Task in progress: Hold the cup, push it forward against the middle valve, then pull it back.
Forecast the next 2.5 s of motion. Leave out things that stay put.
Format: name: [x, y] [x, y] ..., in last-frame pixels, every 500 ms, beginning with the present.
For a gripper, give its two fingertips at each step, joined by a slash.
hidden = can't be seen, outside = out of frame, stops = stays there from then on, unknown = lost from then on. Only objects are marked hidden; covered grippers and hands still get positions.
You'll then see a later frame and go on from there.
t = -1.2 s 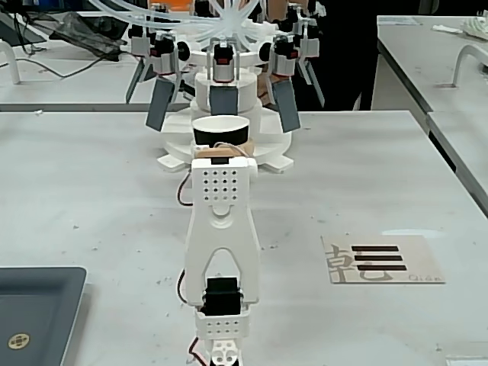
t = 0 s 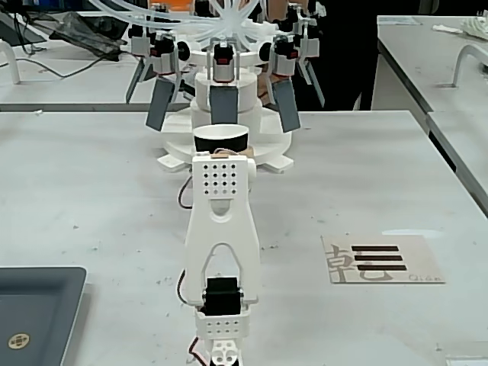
black paper cup with white interior: [221, 151] [220, 140] [220, 139] [221, 146] [221, 141] [221, 140]
robot gripper: [199, 151]/[245, 150] [200, 140]/[242, 139] [200, 138]/[242, 137] [198, 147]/[245, 146] [198, 142]/[245, 141] [198, 141]/[245, 140]

